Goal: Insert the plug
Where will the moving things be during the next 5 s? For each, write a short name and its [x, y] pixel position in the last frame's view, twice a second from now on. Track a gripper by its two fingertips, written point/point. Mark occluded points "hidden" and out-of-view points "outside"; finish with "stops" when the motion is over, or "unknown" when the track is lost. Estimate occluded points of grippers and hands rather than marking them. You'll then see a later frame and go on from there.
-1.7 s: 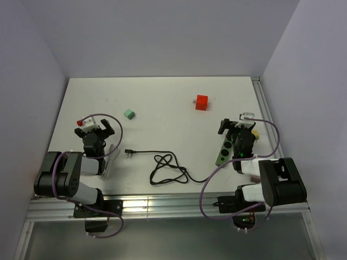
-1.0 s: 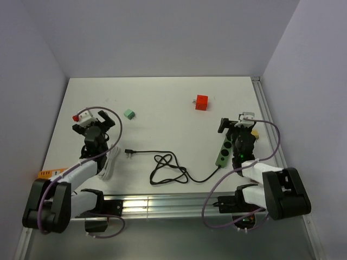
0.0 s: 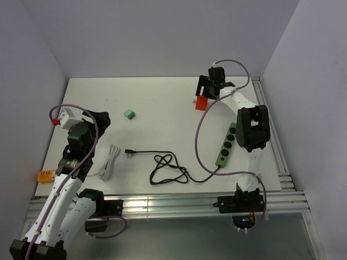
red cube plug adapter: [201, 102] [200, 104] [189, 118] [172, 150] [168, 164] [170, 167] [172, 169] [172, 168] [172, 168] [172, 168] [162, 148]
robot's left gripper: [96, 124]/[106, 113] [115, 125]/[123, 118] [140, 124]/[146, 121] [150, 141]/[157, 138] [158, 160]/[166, 158] [160, 167]/[169, 165] [163, 169]/[170, 168] [164, 171]/[170, 170] [166, 172]/[169, 171] [166, 171]/[169, 170] [155, 150]/[162, 152]
robot's right gripper: [197, 94]/[211, 97] [195, 101]/[205, 103] [188, 113]/[199, 112] [171, 162]/[177, 151] [167, 172]/[174, 159] [168, 173]/[175, 160] [169, 178]/[175, 164] [170, 176]/[176, 162] [169, 177]/[176, 163] [168, 176]/[175, 162] [174, 172]/[190, 159]

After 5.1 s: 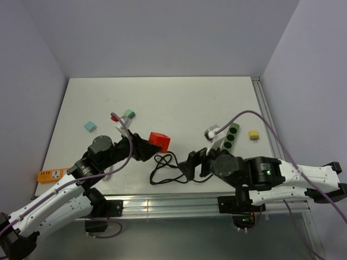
red cube plug adapter: [159, 142] [158, 137] [158, 135] [161, 140] [163, 140] [164, 140] [178, 136] [220, 128] [238, 126] stops
robot's left gripper: [153, 143]/[161, 147] [151, 135]/[159, 145] [153, 131]/[161, 143] [156, 134]/[162, 148] [157, 135]/[163, 148] [157, 135]/[163, 149] [143, 127]/[156, 141] [135, 130]/[150, 134] [143, 136]/[155, 139] stops
robot's right gripper: [179, 163]/[197, 153] [171, 135]/[189, 133] [163, 143]/[179, 138] [158, 139]/[173, 137] [158, 140]/[172, 139] [157, 141]/[169, 140] [172, 134]/[185, 134] [221, 121]/[234, 126] [235, 121]/[247, 126] [233, 122]/[244, 127] [232, 123]/[243, 128]

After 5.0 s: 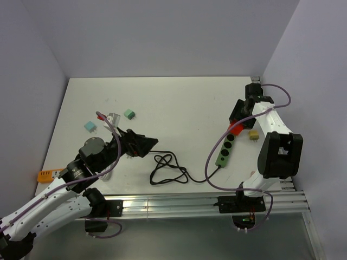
robot's right gripper: [232, 123]/[243, 128] [233, 122]/[243, 128] [233, 123]/[243, 129] [232, 124]/[243, 130] [230, 126]/[241, 131] [231, 126]/[242, 132] [230, 126]/[241, 131] [221, 120]/[238, 126] [239, 124]/[255, 135] [251, 135]/[262, 148] [250, 130]/[259, 142]

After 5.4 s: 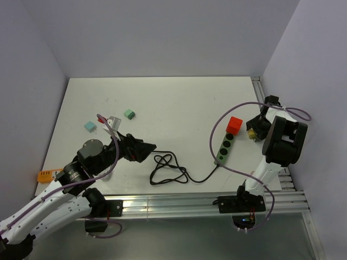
yellow plug: [253, 134] [236, 123] [199, 135] [173, 146] [168, 146] [163, 149] [161, 148] hidden hidden hidden hidden
robot's left gripper: [142, 140]/[155, 145] [142, 140]/[151, 145] [156, 140]/[163, 151] [155, 140]/[157, 159] [158, 136]/[161, 157] [165, 138]/[166, 158] [165, 141]/[166, 156] [163, 140]/[164, 149] [159, 138]/[163, 146] [161, 142]/[165, 150] [147, 134]/[160, 146]
robot's right gripper: [249, 131]/[256, 141] [235, 117]/[243, 128] [179, 148]/[187, 148] [171, 149]/[173, 149] [166, 149]/[167, 151] [162, 152]/[163, 155] [159, 153]/[161, 156] [159, 145]/[165, 147] [152, 141]/[165, 140] [157, 147]/[163, 146] [180, 147]/[186, 147]

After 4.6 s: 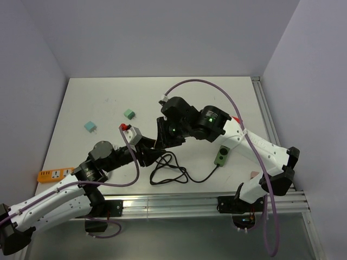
yellow plug: hidden [218, 146] [225, 146] [228, 143] [230, 141] [230, 140] [230, 140] [230, 141] stops
robot's left gripper: [161, 142]/[165, 150] [144, 132]/[157, 143] [143, 134]/[156, 142] [145, 135]/[158, 143] [146, 136]/[159, 143] [147, 136]/[160, 143] [147, 135]/[160, 143] [148, 136]/[161, 143] [148, 136]/[161, 144] [147, 135]/[159, 143] [145, 134]/[157, 143]
robot's right gripper: [158, 147]/[162, 146] [193, 147]/[199, 148] [225, 143]/[230, 146] [230, 141]/[234, 144] [230, 138]/[234, 140] [230, 138]/[234, 140] [229, 138]/[234, 140] [229, 138]/[234, 140] [229, 140]/[233, 142] [227, 142]/[231, 144] [226, 143]/[231, 146]

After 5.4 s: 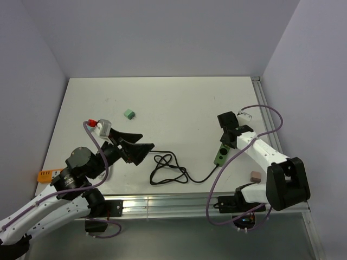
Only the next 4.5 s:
pink plug: [256, 177] [256, 177] [256, 177] [256, 177] [256, 176] [255, 176] [254, 172] [238, 156] [210, 138] [186, 140]
robot's left gripper: [142, 135]/[154, 143] [143, 136]/[153, 145] [143, 135]/[154, 144] [154, 143]/[163, 150] [150, 144]/[157, 151] [152, 144]/[159, 151] [149, 143]/[157, 150] [150, 141]/[159, 148] [158, 144]/[166, 153] [158, 142]/[161, 159]
robot's right gripper: [226, 142]/[231, 144] [219, 125]/[236, 134] [245, 148]/[258, 163] [254, 165]/[259, 184] [255, 166]/[258, 184] [255, 167]/[258, 182] [255, 168]/[258, 177] [256, 148]/[260, 157] [204, 133]/[209, 137] [186, 135]/[188, 137]

